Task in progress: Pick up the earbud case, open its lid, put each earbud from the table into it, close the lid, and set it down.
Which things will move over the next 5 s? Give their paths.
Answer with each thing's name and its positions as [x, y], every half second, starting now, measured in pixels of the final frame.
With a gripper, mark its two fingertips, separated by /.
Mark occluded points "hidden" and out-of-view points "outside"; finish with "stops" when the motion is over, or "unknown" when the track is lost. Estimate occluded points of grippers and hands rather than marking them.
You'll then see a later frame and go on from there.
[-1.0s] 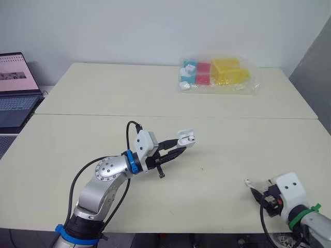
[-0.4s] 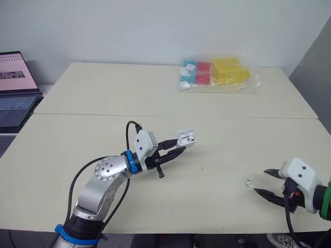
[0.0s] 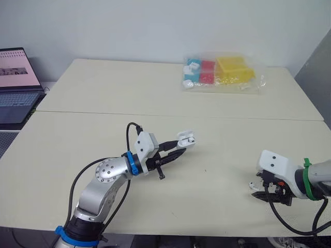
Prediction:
white earbud case: [186, 139] [187, 141] [188, 142] [188, 142] [189, 142] [189, 142] [189, 143] [189, 143] [189, 143] [190, 136] [190, 129]
left gripper: [181, 142]/[186, 149] [182, 143]/[187, 150] [184, 143]/[189, 150] [184, 143]/[189, 150] [184, 143]/[189, 151] [185, 144]/[190, 151] [185, 144]/[190, 151] [185, 144]/[190, 151] [185, 144]/[190, 151] [185, 137]/[191, 144] [186, 130]/[192, 137]
right gripper: [251, 194]/[256, 175] [247, 194]/[250, 177] [244, 191]/[247, 176] [244, 188]/[246, 179] [249, 188]/[250, 181] [257, 195]/[259, 179] [256, 194]/[258, 180] [253, 190]/[254, 181] [249, 187]/[250, 183] [224, 161]/[227, 156] [199, 135]/[203, 130]

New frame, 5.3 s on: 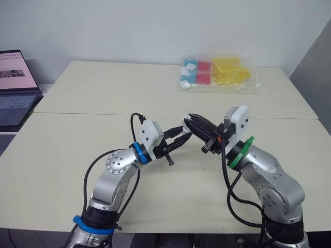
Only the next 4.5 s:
white earbud case: [190, 125] [191, 122] [189, 121] [188, 120] [192, 124] [197, 130] [198, 135] [199, 139] [200, 143] [196, 147]
white earbud: [187, 119] [188, 120] [187, 122] [186, 122] [189, 125] [194, 130] hidden hidden hidden hidden
white earbud: hidden hidden hidden hidden [198, 123] [204, 128] hidden hidden hidden hidden
left gripper: [187, 126]/[192, 133] [186, 125]/[192, 132] [185, 123]/[189, 131] [184, 122]/[189, 129] [187, 125]/[193, 132] [192, 131]/[198, 139] [193, 134]/[199, 141] [193, 136]/[199, 144] [196, 142]/[201, 147] [195, 148]/[199, 151]
right gripper: [184, 119]/[189, 114] [183, 121]/[189, 116] [182, 125]/[189, 118] [184, 129]/[198, 114] [197, 119]/[209, 104] [209, 106]/[212, 100] [203, 119]/[205, 116] [199, 131]/[200, 128] [207, 140]/[208, 138] [215, 150]/[216, 148]

